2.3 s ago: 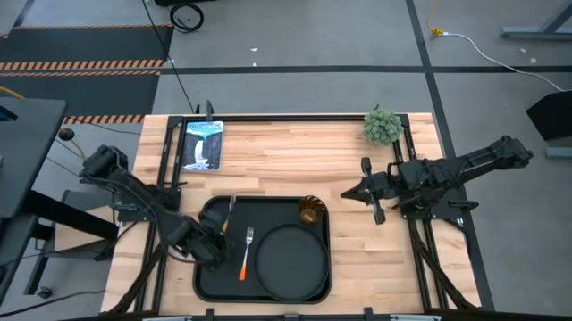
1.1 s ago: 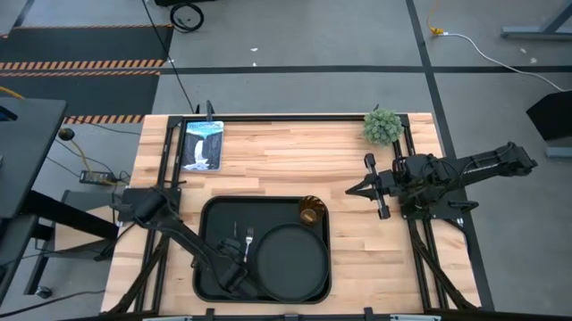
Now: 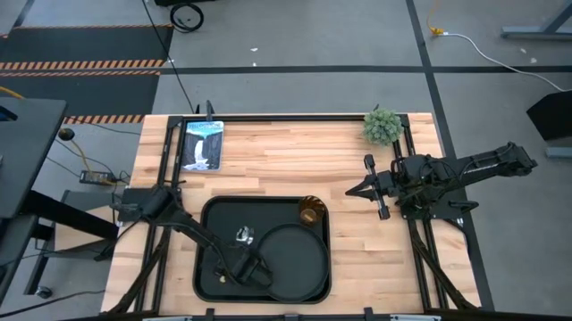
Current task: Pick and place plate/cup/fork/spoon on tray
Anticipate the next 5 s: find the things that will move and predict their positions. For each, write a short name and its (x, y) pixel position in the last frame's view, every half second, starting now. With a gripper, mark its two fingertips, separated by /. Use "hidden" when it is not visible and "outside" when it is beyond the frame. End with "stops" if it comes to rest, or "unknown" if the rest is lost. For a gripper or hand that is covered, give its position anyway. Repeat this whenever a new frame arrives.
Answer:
left gripper: (225, 259)/(234, 261) (234, 246)/(241, 249) (250, 231)/(255, 231) (245, 233)/(249, 233) (242, 236)/(245, 236) (239, 238)/(242, 237) (238, 241)/(241, 240) (236, 246)/(240, 244) (236, 248)/(240, 246) (237, 250)/(241, 248) (233, 246)/(238, 244)

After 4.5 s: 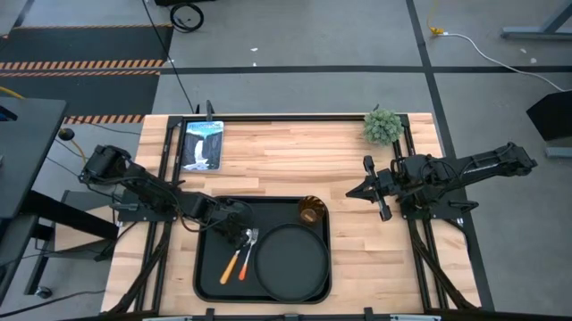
left gripper: (237, 250)/(241, 248) (233, 246)/(238, 244) (225, 247)/(230, 246) (224, 247)/(229, 245) (235, 245)/(239, 243) (246, 244)/(250, 242) (247, 247)/(252, 244) (248, 248)/(252, 246) (247, 249)/(252, 247) stops

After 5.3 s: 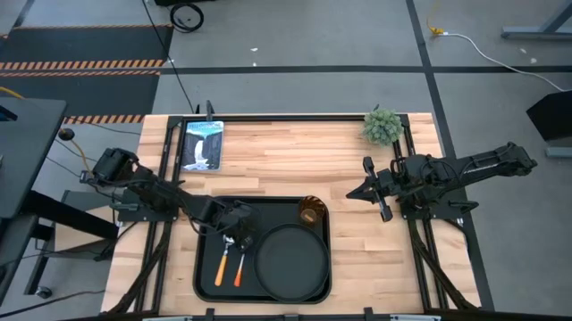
left gripper: (241, 252)/(246, 251) (239, 251)/(243, 251) (237, 250)/(241, 249) (238, 249)/(242, 248) (238, 248)/(243, 247) (242, 247)/(247, 246) (249, 247)/(252, 245) (249, 249)/(252, 247) (251, 251)/(255, 249) (256, 255)/(260, 253) (257, 251)/(261, 249)
right gripper: (346, 195)/(346, 197) (346, 195)/(346, 197) (346, 195)/(346, 197) (346, 195)/(346, 197) (346, 195)/(346, 197) (346, 195)/(346, 197) (346, 195)/(346, 197) (348, 195)/(348, 197) (353, 197)/(353, 199) (359, 193)/(359, 195) (360, 195)/(360, 196)

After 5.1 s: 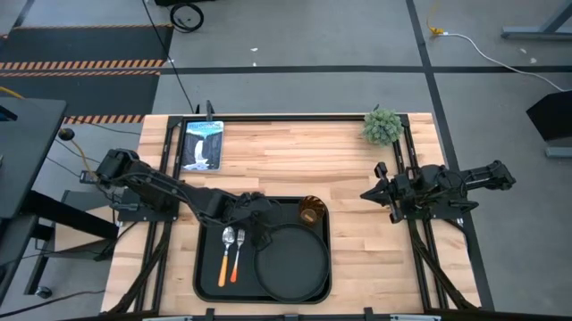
left gripper: (257, 250)/(261, 248) (261, 256)/(265, 254) (266, 230)/(268, 227) (267, 205)/(267, 203) (251, 189)/(251, 188) (237, 183)/(237, 181) (229, 178)/(228, 176) stops
right gripper: (360, 195)/(360, 197) (357, 191)/(357, 193) (357, 176)/(357, 178) (357, 164)/(357, 166) stops

